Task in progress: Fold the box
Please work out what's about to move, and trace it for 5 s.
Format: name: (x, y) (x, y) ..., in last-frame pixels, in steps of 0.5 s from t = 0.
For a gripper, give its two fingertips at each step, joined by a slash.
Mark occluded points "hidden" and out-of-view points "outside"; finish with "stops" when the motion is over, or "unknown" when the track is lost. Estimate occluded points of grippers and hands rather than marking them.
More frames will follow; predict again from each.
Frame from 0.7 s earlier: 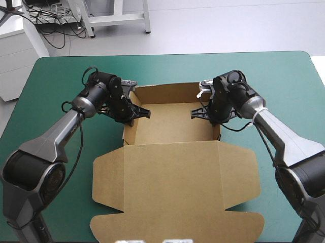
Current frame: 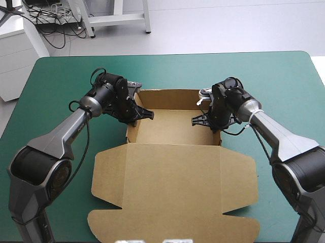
brown cardboard box: (174, 173) (176, 172) (176, 172) (176, 172) (176, 172) (176, 172) (174, 173) (204, 164) (251, 149) (280, 145) (291, 149)
left gripper: (131, 124)/(135, 125) (131, 126)/(140, 128) (131, 119)/(143, 123) (124, 100)/(138, 103) (84, 77)/(102, 82) (39, 96)/(61, 101) (26, 160)/(50, 166) (27, 191)/(51, 197) (31, 199)/(53, 205) (33, 204)/(55, 209) (33, 204)/(55, 209)
right gripper: (214, 131)/(218, 131) (210, 130)/(220, 129) (205, 118)/(219, 116) (206, 100)/(222, 98) (213, 94)/(230, 93) (210, 107)/(228, 108) (209, 119)/(218, 119) outside outside outside outside

